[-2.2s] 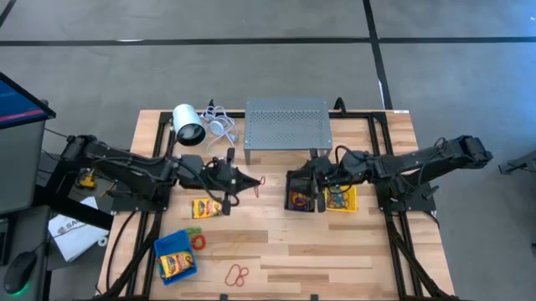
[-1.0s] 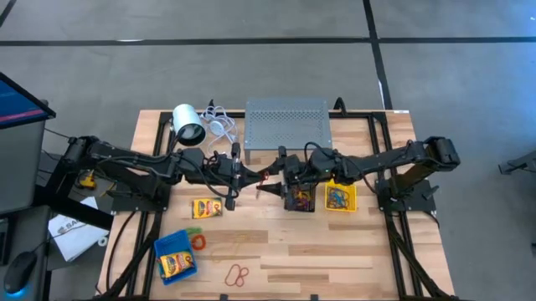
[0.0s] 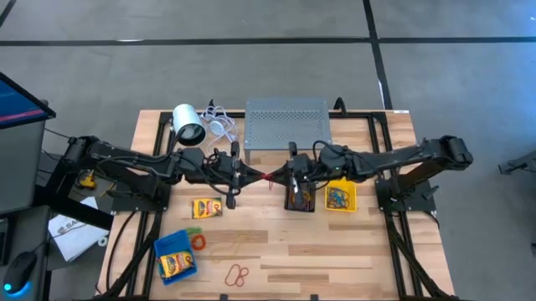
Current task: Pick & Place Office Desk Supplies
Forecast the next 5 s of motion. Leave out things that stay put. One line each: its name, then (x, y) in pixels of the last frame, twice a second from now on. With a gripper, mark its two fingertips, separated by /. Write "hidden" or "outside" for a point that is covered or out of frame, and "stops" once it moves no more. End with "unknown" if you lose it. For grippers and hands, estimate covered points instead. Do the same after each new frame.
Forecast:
robot's left gripper: (265, 175)/(265, 177) (265, 174)/(265, 183) (255, 184)/(255, 192) (246, 191)/(246, 197) (245, 192)/(246, 198) (245, 193)/(245, 199) (242, 204)/(241, 210) (237, 229)/(236, 235) (234, 236)/(235, 245) (234, 232)/(237, 238) (234, 234)/(236, 240)
robot's right gripper: (264, 178)/(264, 178) (285, 172)/(285, 172) (335, 178)/(335, 178) (343, 189)/(343, 189) (339, 195)/(340, 195) (339, 200)/(346, 192) (337, 197)/(344, 189) (337, 200)/(342, 193) (324, 201)/(328, 193) (320, 205)/(323, 196) (319, 204)/(321, 196)

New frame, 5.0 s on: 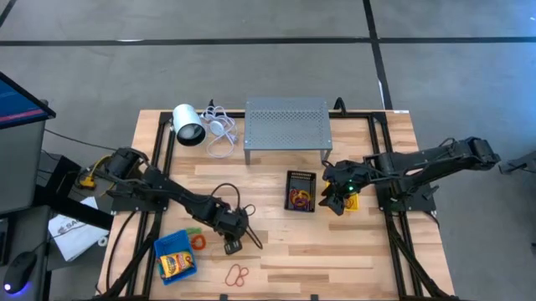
yellow rubber band: (229, 248) (229, 248) (232, 241) (232, 236) hidden (253, 193) (258, 187) (260, 186) (260, 185) (262, 183) (265, 181)
robot's left gripper: (234, 234)/(236, 240) (236, 230)/(237, 232) (240, 229)/(240, 229) (237, 212)/(237, 212) (239, 195)/(239, 195) (254, 183)/(254, 183) (257, 179)/(257, 179) (259, 178)/(259, 179) (260, 179)/(260, 179) (262, 178)/(262, 179) (258, 159)/(262, 171)
robot's right gripper: (319, 204)/(321, 196) (317, 209)/(319, 200) (317, 210)/(319, 201) (317, 210)/(318, 201) (303, 198)/(304, 188) (284, 191)/(286, 181) (267, 195)/(267, 181) (254, 194)/(255, 180) (255, 183)/(255, 180) (255, 182)/(255, 182) (261, 178)/(261, 178)

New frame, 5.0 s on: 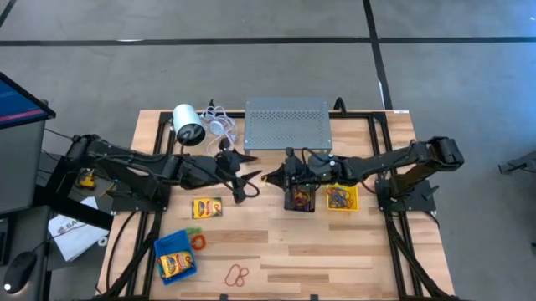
yellow rubber band: (265, 181) (296, 176) (339, 181) hidden hidden hidden hidden hidden hidden hidden hidden
robot's left gripper: (258, 159)/(262, 171) (249, 164)/(251, 175) (247, 182)/(248, 191) (244, 197)/(244, 205) (245, 200)/(245, 207) (245, 221)/(244, 228) (240, 246)/(236, 257) (238, 246)/(233, 257) (237, 259)/(231, 271) (236, 265)/(230, 275) (240, 264)/(234, 274)
robot's right gripper: (261, 178)/(261, 178) (290, 167)/(290, 167) (336, 171)/(336, 171) (343, 185)/(343, 185) (341, 194)/(343, 190) (339, 197)/(347, 186) (338, 191)/(344, 182) (323, 191)/(327, 183) (324, 194)/(327, 187) (323, 203)/(326, 196) (319, 211)/(321, 204)

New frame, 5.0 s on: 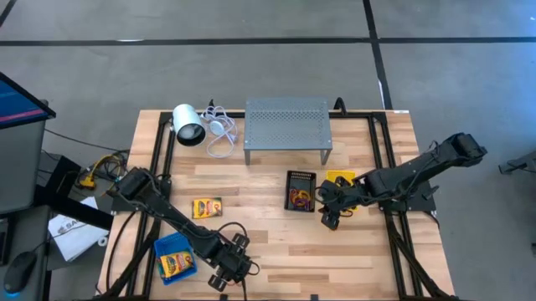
red rubber band: hidden hidden hidden hidden hidden (256, 215) (265, 196) (271, 181) (272, 182) stops
robot's left gripper: (240, 264)/(234, 274) (239, 267)/(234, 277) (240, 268)/(236, 275) (241, 270)/(241, 270) (244, 250)/(244, 250) (254, 205)/(254, 205) (266, 189)/(266, 189) (271, 175)/(271, 175) stops
robot's right gripper: (319, 211)/(321, 204) (318, 214)/(321, 207) (316, 216)/(318, 209) (316, 217)/(318, 210) (317, 218)/(319, 211) (302, 206)/(303, 197) (292, 201)/(292, 192) (288, 193)/(288, 179) (286, 187)/(285, 174) (283, 186)/(283, 173) (270, 192)/(269, 179)

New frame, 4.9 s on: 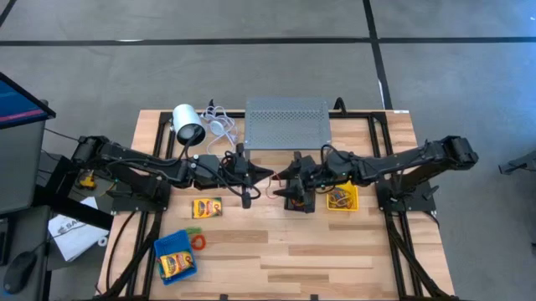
red rubber band: (273, 186) (271, 183) (271, 181) (289, 172) hidden (342, 190) (337, 193) stops
robot's left gripper: (273, 172)/(273, 172) (274, 174)/(274, 174) (274, 173)/(274, 175) (265, 165)/(266, 175) (258, 184)/(258, 194) (256, 190)/(256, 198) (254, 191)/(254, 199) (252, 195)/(253, 203) (249, 199)/(249, 207) (242, 208)/(241, 216) (225, 213)/(226, 220)
robot's right gripper: (273, 192)/(272, 179) (266, 185)/(266, 184) (268, 184)/(268, 184) (285, 172)/(285, 172) (333, 173)/(333, 173) (343, 187)/(343, 187) (346, 188)/(346, 188) (346, 193)/(346, 193) (341, 200)/(348, 192) (339, 199)/(347, 189) (340, 197)/(347, 187)

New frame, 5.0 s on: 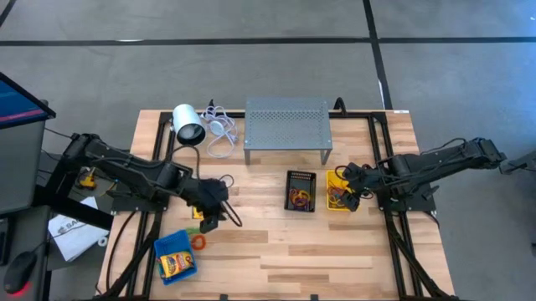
orange hair tie: (198, 242) hidden hidden hidden hidden hidden hidden hidden hidden hidden (265, 181)
robot's left gripper: (225, 213)/(226, 220) (215, 227)/(215, 234) (202, 231)/(199, 239) (205, 236)/(201, 243) (203, 236)/(199, 242) (205, 237)/(200, 243) (204, 238)/(203, 240) (203, 234)/(203, 234) (225, 208)/(225, 208) (257, 181)/(257, 181) (262, 173)/(262, 173)
robot's right gripper: (340, 197)/(347, 187) (335, 197)/(342, 186) (332, 196)/(339, 184) (332, 201)/(337, 189) (332, 203)/(337, 191) (330, 203)/(335, 191) (330, 203)/(335, 191) (330, 204)/(335, 193) (328, 205)/(332, 193) (314, 199)/(312, 186) (292, 182)/(294, 169)

